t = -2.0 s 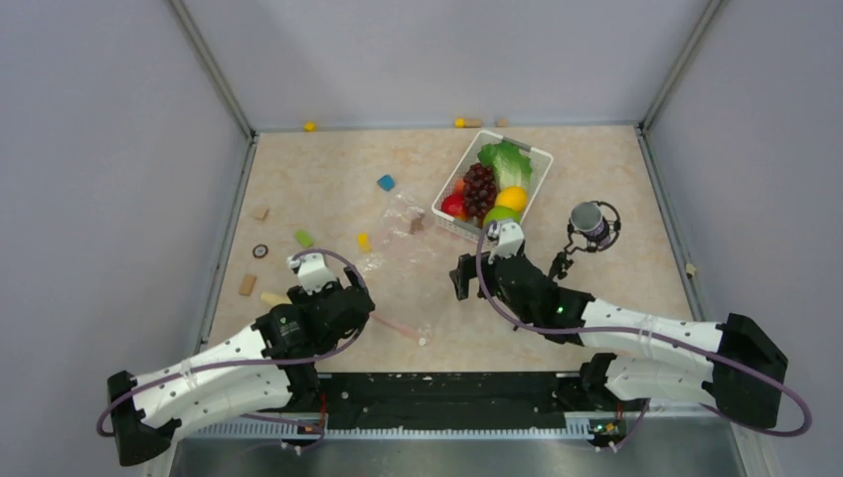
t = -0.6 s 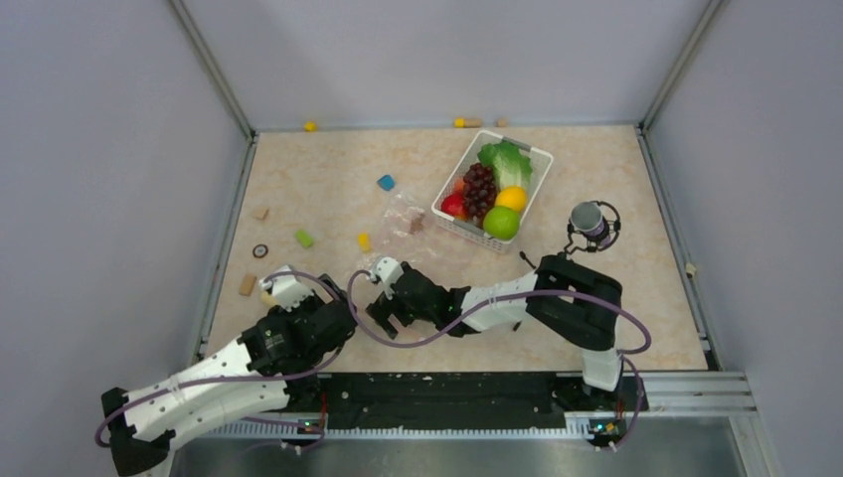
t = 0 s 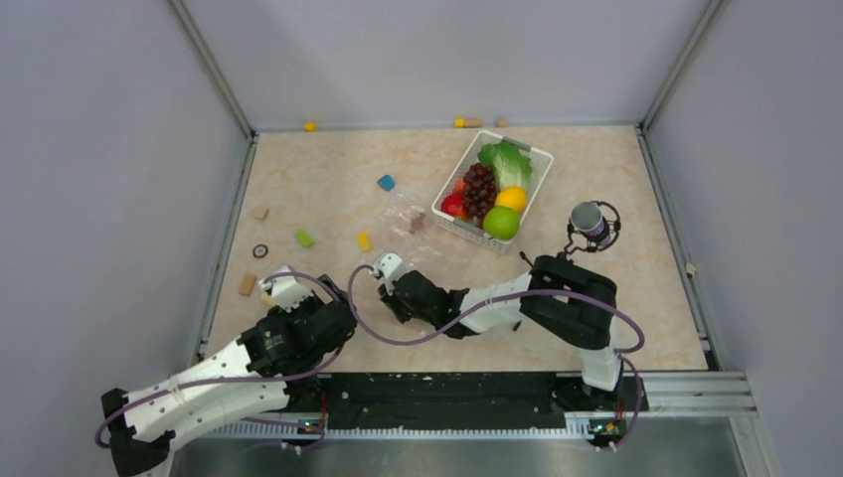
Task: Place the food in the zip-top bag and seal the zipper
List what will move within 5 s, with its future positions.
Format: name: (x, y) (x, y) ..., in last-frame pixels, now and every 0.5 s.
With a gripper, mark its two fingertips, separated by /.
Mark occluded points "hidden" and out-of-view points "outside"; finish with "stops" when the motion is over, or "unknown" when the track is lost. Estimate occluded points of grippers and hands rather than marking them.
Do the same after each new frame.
clear zip-top bag: (407, 266) (406, 264) (394, 257) (371, 246) (385, 253) (393, 256) (390, 251) (374, 238) (384, 245) (412, 263) (401, 275)
left gripper: (310, 290)/(328, 275) (327, 282)/(346, 270) (342, 257)/(375, 274) (305, 246)/(357, 259) (332, 240)/(366, 250) (355, 238)/(377, 241) (356, 231)/(368, 230) (335, 220)/(343, 220) (363, 226)/(369, 226) (401, 241)/(407, 241) (384, 258)/(389, 258)
right gripper: (390, 304)/(383, 295) (400, 291)/(394, 285) (376, 267)/(373, 261) (352, 251)/(350, 246) (376, 259)/(373, 254) (396, 259)/(393, 253) (404, 250)/(401, 245) (392, 238)/(389, 232) (404, 257)/(401, 252) (449, 293)/(447, 288) (443, 297)/(450, 293)

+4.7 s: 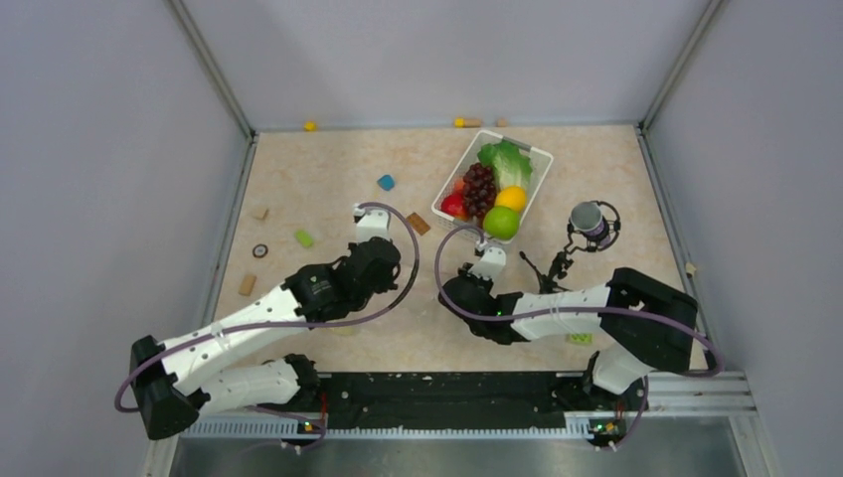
clear zip-top bag: (406, 273) (396, 278) (391, 281) stops
green apple: (501, 223) (501, 223) (501, 223) hidden hidden hidden hidden (421, 266) (410, 273) (394, 291) (389, 293)
right gripper: (445, 295)/(443, 289) (441, 299)/(456, 297) (447, 290)/(493, 288) (471, 248)/(528, 242) (478, 231)/(531, 226) (480, 230)/(525, 225) (457, 248)/(487, 233) (413, 283)/(435, 253) (402, 289)/(423, 260) (401, 281)/(423, 255) (411, 276)/(433, 252)

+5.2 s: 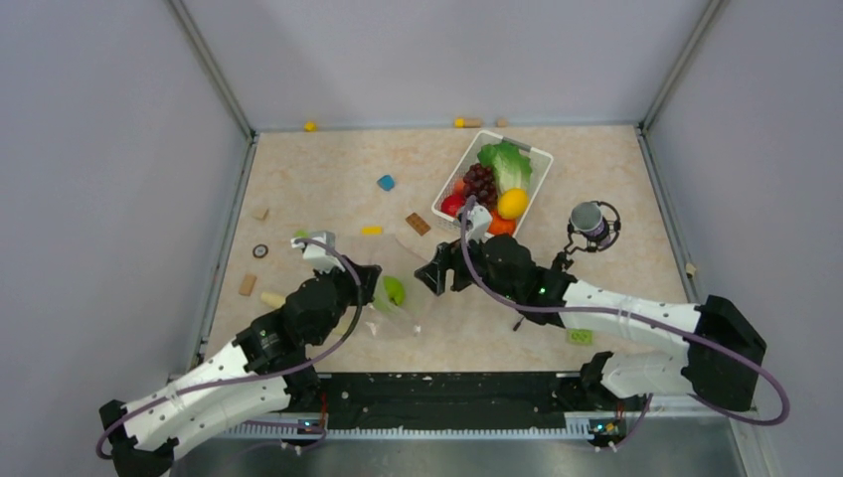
clear zip-top bag: (394, 286) (404, 274) (411, 266) (401, 255) (392, 261) (394, 265) stops
green apple: (389, 293) (415, 279) (441, 274) (421, 258) stops
left gripper: (378, 266)/(382, 270) (385, 272)/(388, 277) (380, 273)/(383, 278) (365, 268)/(367, 273) (351, 265)/(354, 269) (354, 266)/(357, 269) (364, 267)/(367, 271) stops
right gripper: (416, 274)/(439, 250) (413, 264)/(417, 253) (417, 254)/(414, 249) (433, 246)/(434, 239) (419, 262)/(443, 245) (454, 240)/(484, 233) (480, 212)/(520, 197) (491, 207)/(525, 194) (493, 207)/(526, 194) (495, 206)/(526, 192) (480, 223)/(510, 204)

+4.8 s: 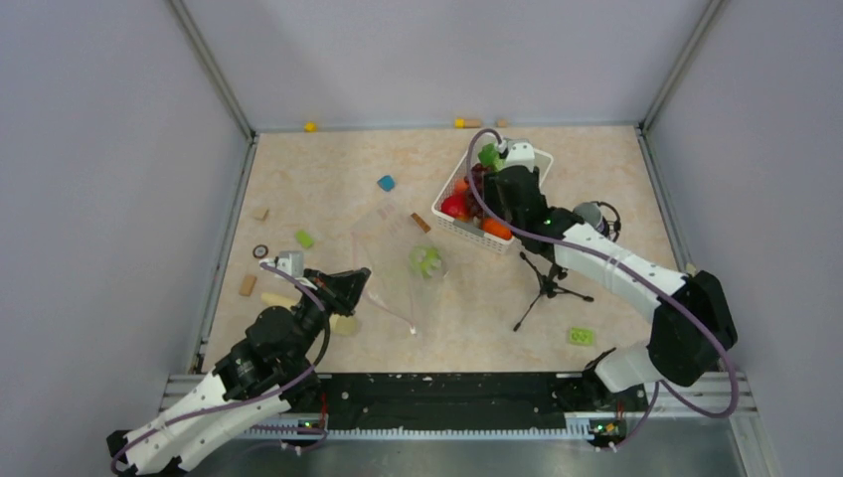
green apple: (425, 261) (424, 260) hidden hidden hidden hidden hidden (411, 252) stops
yellow lemon: hidden hidden (388, 290) (388, 255) (403, 267) (404, 273) (401, 273) stops
right gripper: (499, 202)/(533, 188) (440, 266)/(462, 237) (391, 310)/(405, 271) (387, 277)/(390, 240) (385, 276)/(375, 237) (386, 286)/(373, 246) (414, 262)/(425, 239) (447, 227)/(488, 224) (461, 207)/(498, 201) (471, 199)/(494, 194) (480, 194)/(491, 190)

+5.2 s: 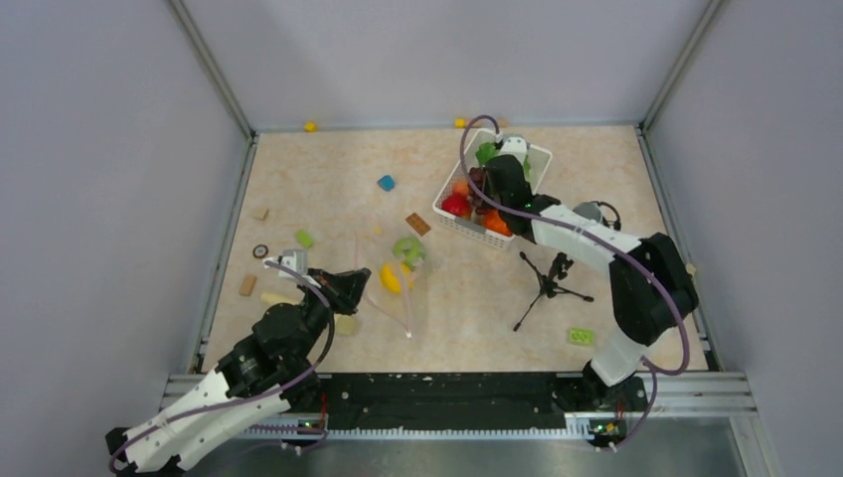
green apple: (408, 252) (408, 250) (408, 250) (407, 250) (403, 252) (397, 255) (391, 258) (390, 261) hidden hidden (388, 299)
yellow lemon: (396, 277) (396, 278) (396, 278) hidden hidden hidden hidden (389, 286) (394, 289) (401, 294) (406, 298)
bunch of dark red grapes: (482, 188) (472, 178) (433, 234) (404, 286) (402, 279) (400, 282) (397, 286) (397, 294) (399, 287) (394, 262) (387, 239)
right gripper: (483, 191)/(491, 186) (478, 179)/(477, 171) (440, 227)/(439, 220) (408, 272)/(408, 265) (404, 270)/(404, 262) (402, 276)/(402, 268) (400, 282)/(399, 274) (399, 290)/(398, 282) (398, 276)/(396, 268) (394, 248)/(392, 240) (391, 229)/(389, 221)

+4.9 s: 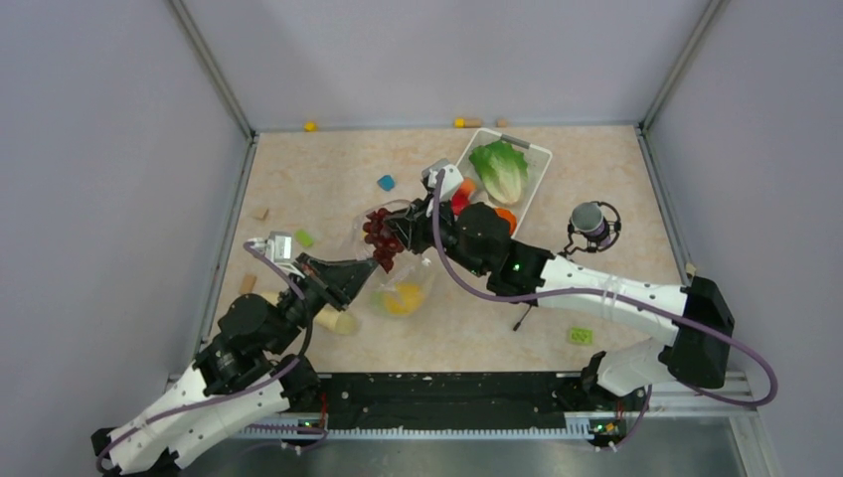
clear zip-top bag: (396, 264) (409, 262) (408, 264) (405, 275) (407, 287) (395, 283) (362, 267) (377, 260) (404, 271) stops
green apple: (386, 300) (401, 293) (403, 290) (407, 302) (415, 320) (400, 317) (330, 300) (348, 284) (370, 293) stops
yellow lemon: (404, 299) (417, 294) (416, 293) (418, 306) (428, 320) (412, 321) (351, 303) (373, 295) (385, 303) stops
bunch of dark red grapes: (385, 238) (408, 240) (410, 251) (408, 269) (412, 288) (402, 289) (346, 271) (372, 257) (391, 270) stops
pale wooden pin: (310, 314) (310, 314) (310, 314) (310, 314) (310, 314) (310, 314) (287, 314) stops
left gripper: (375, 258)/(378, 262) (391, 247)/(393, 252) (383, 242)/(385, 247) (368, 248)/(370, 253) (357, 252)/(360, 256) (342, 245)/(345, 249) (332, 219)/(335, 224) (349, 219)/(354, 223) (373, 239)/(378, 242) (376, 245)/(382, 249) (379, 245)/(384, 249)
right gripper: (389, 228)/(386, 220) (411, 234)/(408, 226) (410, 249)/(405, 232) (394, 270)/(395, 244) (382, 276)/(407, 236) (417, 228)/(419, 194) (440, 193)/(463, 188) (445, 184)/(482, 185) (445, 192)/(479, 194) (446, 199)/(479, 200) (449, 200)/(478, 202)

